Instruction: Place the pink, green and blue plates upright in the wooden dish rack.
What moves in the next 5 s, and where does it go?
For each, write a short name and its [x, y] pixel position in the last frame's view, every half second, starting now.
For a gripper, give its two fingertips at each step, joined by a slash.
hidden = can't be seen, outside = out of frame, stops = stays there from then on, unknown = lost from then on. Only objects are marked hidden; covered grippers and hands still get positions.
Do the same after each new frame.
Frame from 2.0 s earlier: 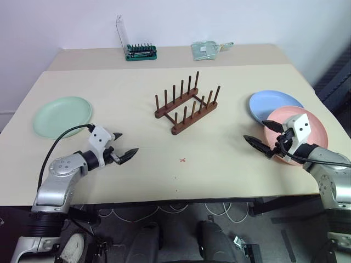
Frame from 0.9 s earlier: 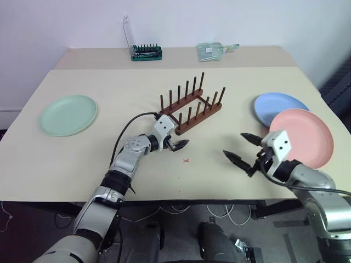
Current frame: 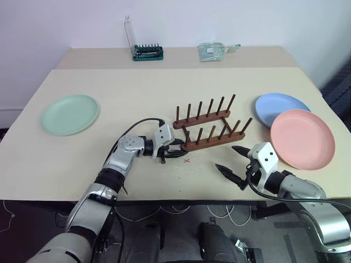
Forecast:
wooden dish rack: [211, 126] [208, 124] [210, 123] [210, 117] stops
pink plate: [300, 138] [300, 138] [300, 138] [300, 138] [300, 138] [305, 141] [264, 79] [240, 73] [243, 85] [245, 96] [247, 97]
left gripper: [189, 152]/[185, 142] [183, 153]/[177, 138] [189, 156]/[185, 148] [183, 148]/[179, 141] [200, 163]/[197, 153] [202, 162]/[199, 153] [202, 161]/[199, 152] [200, 159]/[197, 151] [199, 159]/[195, 151] [176, 153]/[173, 147] [123, 138]/[120, 136]
right gripper: [215, 164]/[231, 147] [223, 157]/[235, 146] [229, 146]/[234, 143] [230, 146]/[238, 139] [269, 155]/[285, 153] [285, 157]/[288, 153] [257, 94]/[260, 91] [240, 78]/[243, 76] [246, 81]/[249, 79] [241, 88]/[245, 83] [217, 107]/[223, 92]

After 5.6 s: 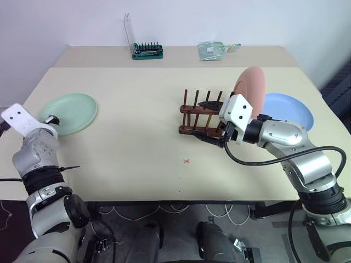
pink plate: [249, 98] [245, 98] [242, 97] [242, 97] [243, 97] [244, 99] [243, 98] [253, 99] [256, 101] [252, 99] [251, 99]
green plate: [67, 116] [86, 105] [146, 68] [168, 71] [177, 64] [202, 46] [218, 77] [216, 97] [216, 97] [212, 96] [211, 96]
blue plate: [281, 111] [281, 111] [281, 111] [281, 111] [281, 111] [281, 111] [281, 111] [281, 111] [281, 111] [277, 110] [255, 91]
left gripper: [58, 119]/[56, 123] [66, 115]/[65, 117] [116, 66]/[114, 67] [137, 62]/[133, 64] [135, 60]/[121, 62] [119, 94]/[101, 92] [170, 136]/[159, 125] [175, 138]/[164, 126] [177, 139]/[167, 127] [183, 142]/[173, 129] [182, 143]/[173, 130]
right gripper: [188, 130]/[197, 104] [186, 130]/[196, 105] [173, 118]/[179, 92] [171, 116]/[172, 96] [176, 96]/[176, 93] [196, 64]/[200, 63] [213, 79]/[217, 79] [214, 85]/[221, 83] [253, 79]/[274, 68] [281, 116]/[295, 105] [249, 111]/[256, 104]

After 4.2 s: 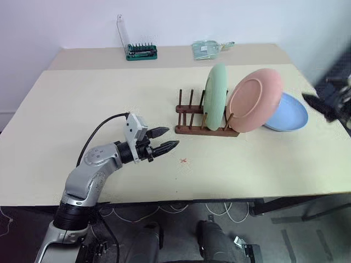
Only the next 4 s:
blue plate: [281, 111] [274, 109] [243, 79] [211, 50] [185, 39] [186, 77] [188, 91] [188, 95] [188, 96]
left gripper: [180, 141]/[170, 129] [185, 143]/[175, 130] [181, 143]/[171, 130] [177, 142]/[167, 130] [170, 141]/[160, 130] [161, 140]/[151, 129] [162, 140]/[152, 129] [172, 144]/[163, 132] [182, 147]/[172, 134]
right gripper: [302, 94]/[326, 80] [267, 130]/[275, 122] [237, 99]/[244, 93] [206, 67]/[212, 64] [180, 51]/[184, 51] [180, 79]/[184, 79] [180, 85]/[190, 82] [240, 73]/[248, 69] [292, 77]/[296, 74]

